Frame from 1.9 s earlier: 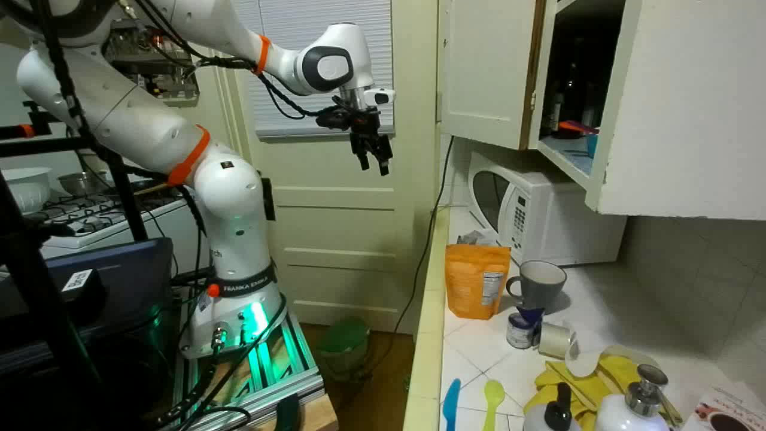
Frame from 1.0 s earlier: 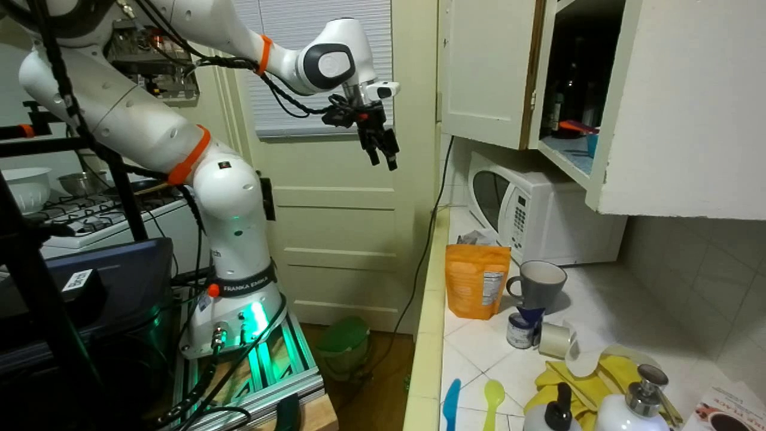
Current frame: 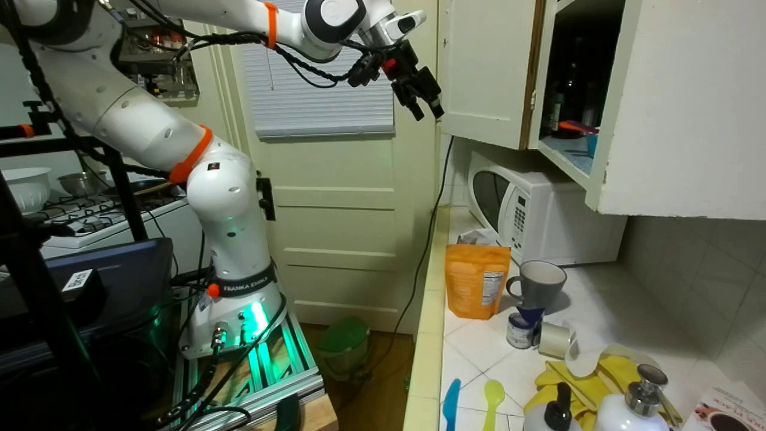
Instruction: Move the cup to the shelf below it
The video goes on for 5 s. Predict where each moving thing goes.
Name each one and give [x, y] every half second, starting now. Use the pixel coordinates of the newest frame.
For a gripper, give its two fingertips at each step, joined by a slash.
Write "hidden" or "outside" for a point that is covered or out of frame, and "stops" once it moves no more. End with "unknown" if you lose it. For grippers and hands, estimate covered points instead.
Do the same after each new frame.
gripper: [441, 116]/[423, 120] [468, 53]/[446, 64] outside outside outside outside outside outside outside outside outside

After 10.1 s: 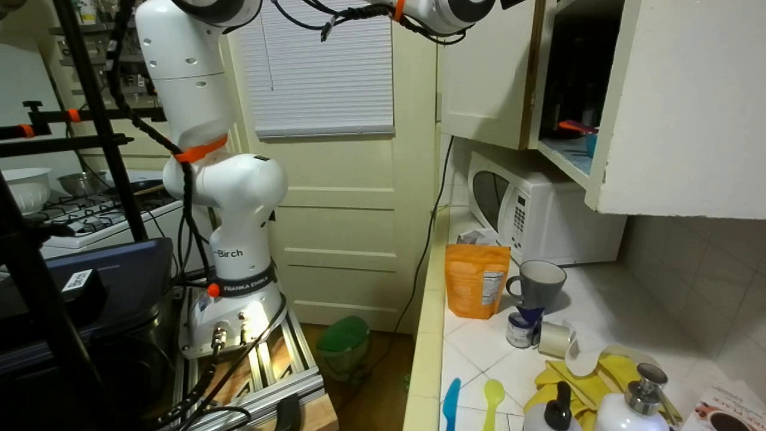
teal plastic cup: hidden hidden hidden hidden hidden [504, 68] [513, 81] [522, 93] [530, 104] [538, 104] [549, 105]
gripper: outside outside outside [471, 15]/[460, 15] [471, 58]/[466, 51] [493, 99]/[488, 92] [501, 105]/[494, 99] [504, 113]/[496, 108] [522, 133]/[513, 130] [535, 127]/[524, 126] [541, 122]/[529, 121]

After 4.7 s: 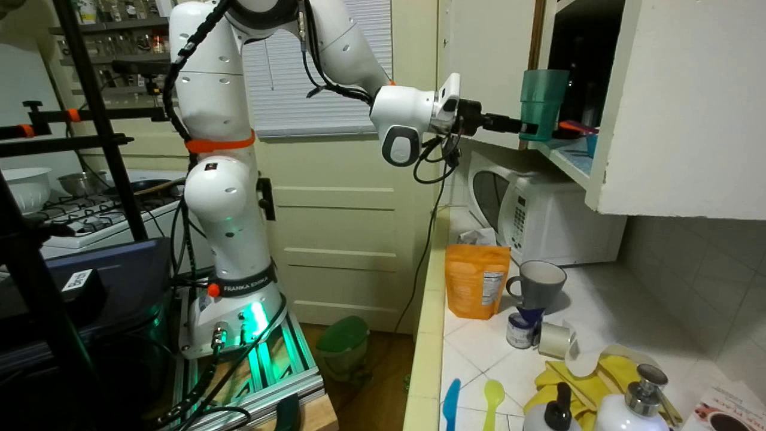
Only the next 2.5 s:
teal plastic cup: [542, 104] [554, 105] [566, 107] [576, 109] [577, 112] [578, 115]
gripper: [536, 128]/[525, 127] [548, 119]/[536, 117] [562, 125]/[547, 124] [573, 130]/[556, 129] [577, 135]/[558, 134] [565, 137]/[543, 135]

